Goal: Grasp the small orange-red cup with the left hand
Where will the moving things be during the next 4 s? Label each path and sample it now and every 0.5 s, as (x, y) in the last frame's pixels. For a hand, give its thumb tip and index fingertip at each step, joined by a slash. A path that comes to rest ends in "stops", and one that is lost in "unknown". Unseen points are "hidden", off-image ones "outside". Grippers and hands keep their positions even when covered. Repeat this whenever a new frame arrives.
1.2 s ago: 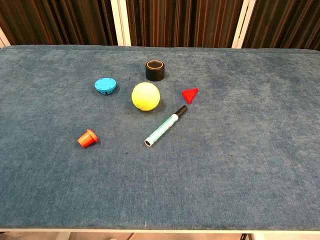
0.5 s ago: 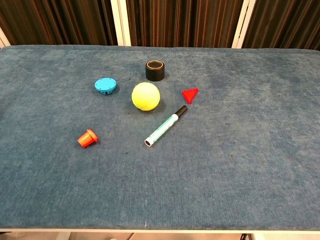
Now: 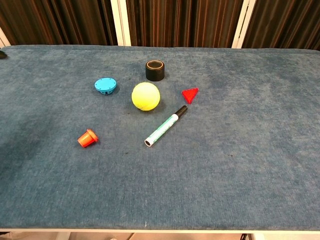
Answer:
small orange-red cup: (88, 139) (88, 139) (88, 139) (88, 139) (88, 138) (88, 139) (87, 135) (77, 104) (64, 68)
left robot hand: (0, 125)/(7, 56) (30, 151)/(70, 98) (66, 154)/(99, 115) (73, 151)/(99, 125) (76, 148)/(96, 131) (80, 147)/(95, 136) (83, 143)/(95, 134) (70, 112)/(88, 103) (54, 76)/(78, 67)

